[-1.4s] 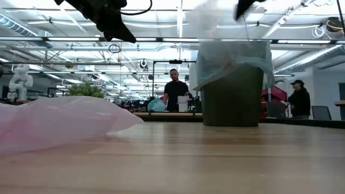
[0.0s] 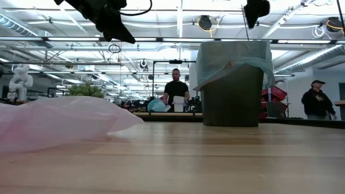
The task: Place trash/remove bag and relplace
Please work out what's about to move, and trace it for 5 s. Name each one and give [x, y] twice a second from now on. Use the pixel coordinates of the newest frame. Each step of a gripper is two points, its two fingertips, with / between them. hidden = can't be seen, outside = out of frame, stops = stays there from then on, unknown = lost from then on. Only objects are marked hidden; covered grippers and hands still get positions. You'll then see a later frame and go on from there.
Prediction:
torn white and brown paper: hidden hidden hidden hidden hidden hidden [322, 138] [322, 138] [279, 132] [236, 131] [219, 134]
robot's left gripper: [134, 42]/[134, 42] [133, 43]/[133, 43] [133, 43]/[133, 43] [133, 43]/[133, 43] [133, 43]/[133, 43] [131, 45]/[131, 45] [134, 48]/[134, 48] [136, 55]/[136, 55] [135, 52]/[135, 52] [145, 45]/[145, 45] [141, 49]/[141, 49]
robot's right gripper: [251, 21]/[252, 29] outside/[338, 59] outside outside outside [288, 35]/[284, 41] outside/[307, 89] outside/[323, 116] [340, 162]/[315, 149] [239, 42]/[239, 42] [261, 102]/[248, 92]

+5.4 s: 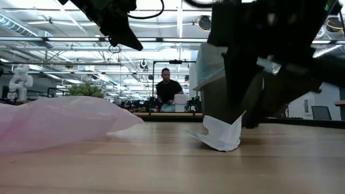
torn white and brown paper: [219, 134] [183, 66] hidden hidden hidden hidden hidden hidden hidden hidden hidden
crumpled pink plastic wad: hidden hidden hidden hidden hidden hidden hidden hidden [298, 37] [263, 34] [220, 30]
robot's left gripper: [140, 49]/[140, 49] [141, 50]/[141, 50] [151, 38]/[151, 38] stops
robot's right gripper: [247, 131]/[232, 117] [218, 92]/[218, 92] [228, 22]/[228, 22] [233, 41]/[235, 40] [253, 12]/[253, 20] outside outside outside outside outside [219, 35]/[219, 35]

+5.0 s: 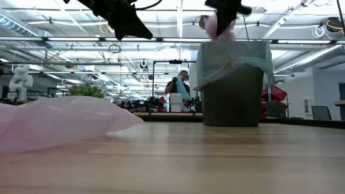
robot's left gripper: [151, 37]/[151, 37] [150, 37]/[150, 37] [155, 30]/[155, 30] [155, 30]/[155, 30] [155, 28]/[155, 28] [156, 27]/[156, 27] [156, 26]/[156, 26] [155, 24]/[155, 24] [155, 23]/[155, 23] [153, 26]/[153, 26] [147, 36]/[147, 36]
robot's right gripper: [219, 35]/[219, 35] [223, 63]/[225, 64] [231, 56]/[236, 59] [225, 42]/[230, 46] [232, 73]/[232, 73] [220, 55]/[220, 55] [220, 23]/[221, 24] [240, 11]/[240, 11] outside outside outside

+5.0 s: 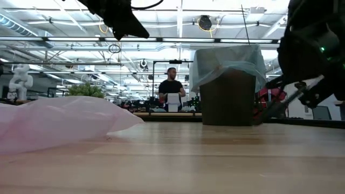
dark trash bin with light blue liner: [228, 85] [228, 85] [228, 85] [228, 85] [228, 85] [228, 85] [228, 85] [228, 85] [228, 85] [228, 85] [221, 82]
small dark scrap: hidden hidden hidden hidden hidden hidden hidden hidden hidden [130, 51] [128, 9]
robot's left gripper: [147, 36]/[147, 36] [147, 40]/[147, 40] [148, 38]/[148, 38] [147, 42]/[147, 41] [134, 42]/[134, 42] [100, 73]/[101, 73] [113, 110]/[120, 109] [107, 115]/[114, 116] [112, 120]/[114, 120] [139, 43]/[139, 43] [128, 8]/[128, 8]
robot's right gripper: outside [254, 60]/[254, 60] [229, 25]/[229, 25] [223, 42]/[229, 41] [217, 33]/[222, 35] outside outside outside outside [209, 36]/[209, 36] [196, 41]/[196, 41]

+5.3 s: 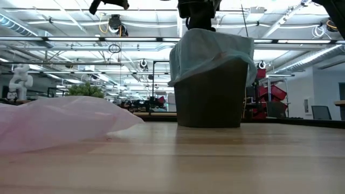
robot's left gripper: [129, 7]/[129, 7] outside outside [198, 7]/outside [148, 35]/[150, 32] [98, 55]/[100, 53] [71, 92]/[73, 92] [62, 105]/[65, 106] [66, 118]/[70, 121] [72, 112]/[72, 112] [155, 14]/[155, 14]
robot's right gripper: [191, 30]/[191, 30] outside outside outside outside outside outside outside outside outside outside

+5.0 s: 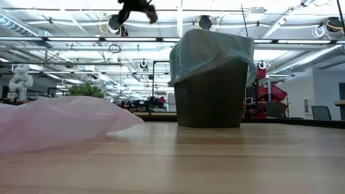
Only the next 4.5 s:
small brown scrap: [153, 15] [192, 20] hidden hidden hidden hidden hidden hidden hidden hidden
robot's left gripper: [155, 14]/[155, 14] [193, 18]/[194, 17] [190, 26]/[194, 17] [164, 15]/[168, 2] [117, 19]/[122, 10] [98, 40]/[98, 40] [66, 81]/[66, 81] [65, 104]/[70, 103] [61, 120]/[76, 115] [64, 130]/[80, 124]

